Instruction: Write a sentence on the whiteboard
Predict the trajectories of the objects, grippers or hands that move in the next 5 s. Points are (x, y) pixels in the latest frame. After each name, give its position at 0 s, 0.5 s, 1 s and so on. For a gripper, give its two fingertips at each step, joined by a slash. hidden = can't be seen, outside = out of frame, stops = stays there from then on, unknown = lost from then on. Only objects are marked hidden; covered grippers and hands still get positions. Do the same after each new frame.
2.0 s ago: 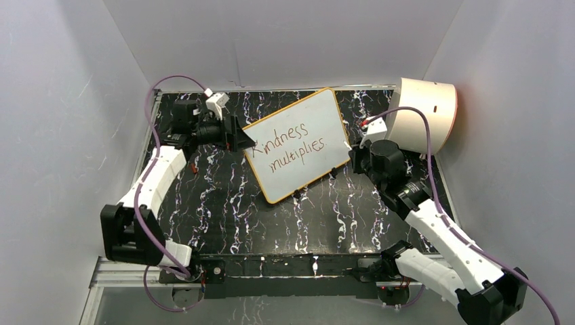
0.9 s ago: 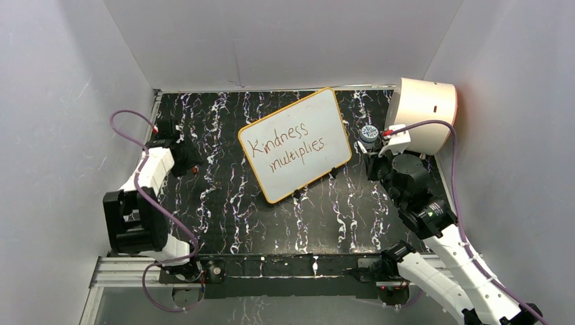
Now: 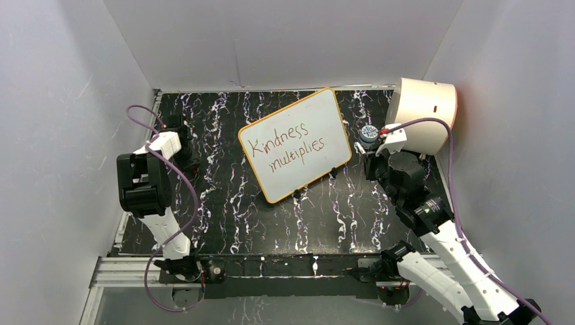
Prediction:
white marker pen: (366, 155) (366, 155) (355, 158) (335, 159) (316, 157) (296, 158) (289, 155) stops
red marker cap: (195, 169) (195, 169) (196, 165) (203, 144) (227, 129) (256, 132) (263, 130) (268, 131) (269, 131) stops
robot's left gripper: (190, 171)/(195, 169) (191, 169)/(194, 167) (195, 170)/(198, 169) (199, 143)/(201, 141) (230, 133)/(232, 133) (258, 132)/(259, 131) (262, 130)/(263, 129) (268, 132)/(270, 130) (270, 132)/(271, 130) stops
robot's right gripper: (364, 154)/(367, 153) (363, 154)/(365, 154) (354, 157)/(356, 156) (334, 160)/(336, 159) (317, 157)/(319, 155) (296, 161)/(297, 159) (290, 156)/(292, 154) stops

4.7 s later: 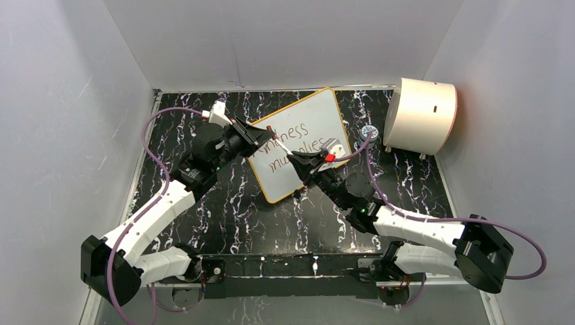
white marker pen: (288, 152) (288, 151) (290, 152) (291, 153) (290, 154) (291, 155) (288, 155) (286, 157) (307, 164) hidden hidden
red marker cap: (271, 132) (273, 133) (276, 135) (279, 137) (280, 142) (281, 143) (278, 143) (275, 146) (298, 152) hidden hidden
robot's left gripper: (272, 133)/(273, 131) (276, 135)/(277, 133) (280, 136)/(281, 134) (277, 146)/(286, 138) (270, 138)/(280, 131) (278, 137)/(281, 135) (279, 139)/(280, 138) (273, 139)/(274, 137) (253, 140)/(269, 135) (193, 143)/(216, 133) (187, 165)/(212, 159)
robot's right gripper: (289, 153)/(291, 151) (290, 150)/(292, 149) (289, 147)/(291, 146) (290, 151)/(292, 149) (291, 155)/(293, 154) (292, 155)/(293, 154) (290, 156)/(292, 155) (285, 154)/(286, 152) (306, 159)/(308, 158) (346, 181)/(348, 181) (352, 195)/(355, 196)

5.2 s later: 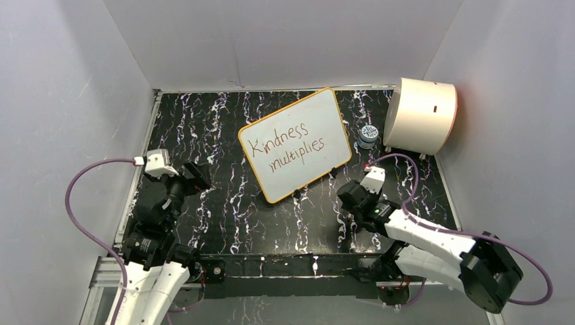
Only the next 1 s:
robot's left gripper: (182, 167)/(207, 161) (175, 173)/(201, 167) (164, 168)/(190, 161)
robot's right gripper: (349, 198)/(364, 202) (364, 172)/(391, 180) (383, 169)/(412, 174)

